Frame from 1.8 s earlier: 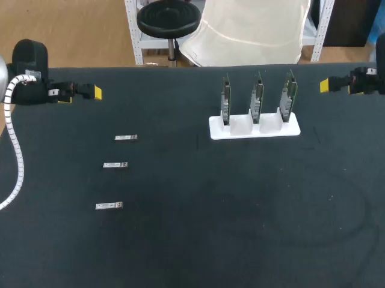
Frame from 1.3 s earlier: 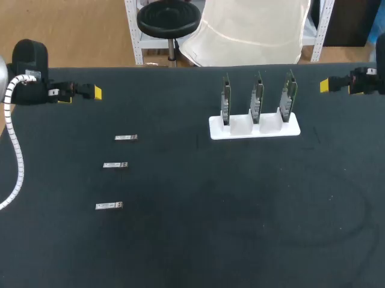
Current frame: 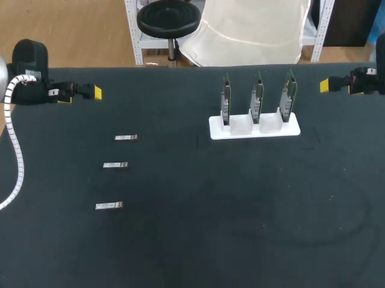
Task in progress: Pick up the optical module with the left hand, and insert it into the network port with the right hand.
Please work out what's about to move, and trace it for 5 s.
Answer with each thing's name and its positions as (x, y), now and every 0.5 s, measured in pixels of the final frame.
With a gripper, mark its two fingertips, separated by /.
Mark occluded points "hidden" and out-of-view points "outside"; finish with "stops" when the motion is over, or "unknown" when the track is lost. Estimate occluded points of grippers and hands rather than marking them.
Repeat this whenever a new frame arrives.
silver optical module: (126, 137) (126, 137) (126, 137) (126, 137) (126, 137) (126, 137) (126, 137) (126, 137) (126, 137) (126, 137) (122, 102)
robot's left gripper: (71, 99)/(98, 95) (69, 96)/(97, 94) (63, 91)/(87, 104) (81, 93)/(93, 117) (104, 104)/(103, 131) (114, 115)/(112, 140) (117, 123)/(115, 148) (117, 125)/(117, 150) (119, 127)/(118, 151) (117, 137)/(117, 142) (113, 117)/(114, 120)

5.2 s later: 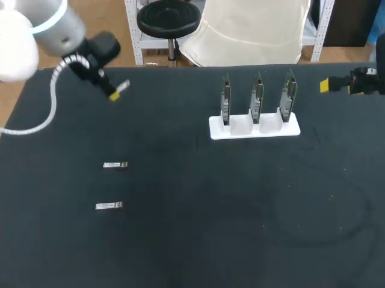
silver optical module: (121, 88) (140, 50) (168, 40) (200, 43) (217, 53) (228, 57) stops
robot's left gripper: (113, 93)/(115, 95) (131, 58)/(133, 61) (163, 51)/(165, 54) (197, 52)/(198, 55) (215, 60)/(216, 63) (228, 66)/(228, 69) (231, 67)/(231, 70) (230, 68)/(230, 71) stops
robot's right gripper: (323, 89)/(350, 91) (323, 89)/(350, 91) (323, 89)/(349, 91) (323, 89)/(350, 91) (323, 89)/(350, 91) (323, 89)/(350, 91) (323, 89)/(350, 91) (323, 89)/(350, 91) (323, 89)/(350, 91) (320, 74)/(345, 68) (293, 58)/(310, 41)

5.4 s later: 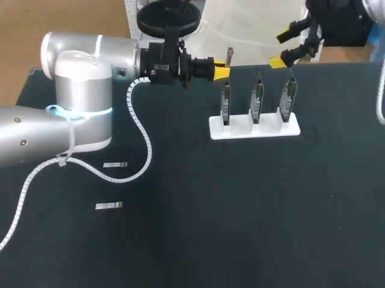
robot's left gripper: (228, 68)/(228, 71) (228, 68)/(228, 71) (228, 68)/(228, 71) (228, 68)/(228, 71) (228, 68)/(228, 71) (228, 68)/(228, 71) (228, 68)/(228, 71) (228, 69)/(229, 71) (227, 64)/(229, 75) (214, 58)/(219, 81) (210, 73)/(213, 97)
robot's right gripper: (272, 63)/(279, 40) (258, 63)/(253, 43) (249, 63)/(238, 47) (241, 64)/(232, 48) (236, 63)/(230, 46) (231, 63)/(227, 45) (230, 62)/(226, 48) (229, 55)/(228, 52) (229, 57)/(228, 54) stops

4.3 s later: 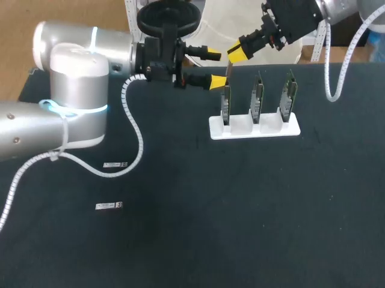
silver optical module: (230, 64) (230, 64) (231, 64) (231, 64) (232, 64) (233, 65) (233, 66) (231, 68) (229, 69) (227, 71) (226, 72)
robot's left gripper: (221, 57)/(225, 80) (210, 67)/(214, 91) (209, 80)/(213, 104) (210, 85)/(214, 109) (210, 86)/(214, 109) (212, 84)/(216, 107) stops
robot's right gripper: (230, 58)/(229, 55) (231, 58)/(230, 55) (231, 57)/(230, 55) (232, 57)/(231, 54) (232, 57)/(231, 54) (233, 58)/(232, 55) (236, 59)/(235, 56) (237, 61)/(236, 58) (231, 66)/(230, 62) (227, 67)/(226, 63) (226, 67)/(225, 64)

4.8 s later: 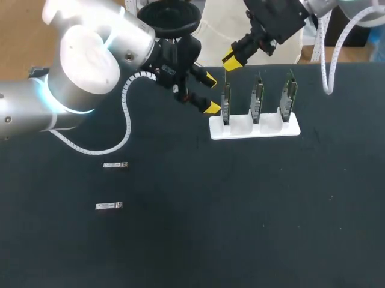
silver optical module: (226, 71) (226, 73) (227, 75) (227, 78) (227, 86) stops
robot's right gripper: (226, 66)/(225, 63) (225, 69)/(224, 65) (227, 70)/(226, 67) (227, 73)/(226, 70) (230, 76)/(227, 60) (232, 70)/(230, 61) (227, 69)/(227, 69) (225, 73)/(225, 72) (225, 75)/(225, 75) stops

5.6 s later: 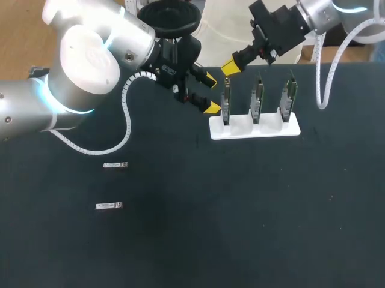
robot's left gripper: (214, 85)/(218, 109) (214, 85)/(218, 109) (214, 85)/(218, 109) (214, 85)/(218, 109) (214, 85)/(218, 109) (214, 85)/(218, 108) (195, 83)/(197, 110) (145, 114)/(149, 142) (114, 134)/(116, 165) (105, 146)/(104, 176) (111, 150)/(109, 179)
robot's right gripper: (224, 71)/(224, 71) (247, 60)/(247, 60) (273, 63)/(273, 63) (278, 68)/(278, 68) (277, 72)/(276, 71) (280, 78)/(272, 65) stops

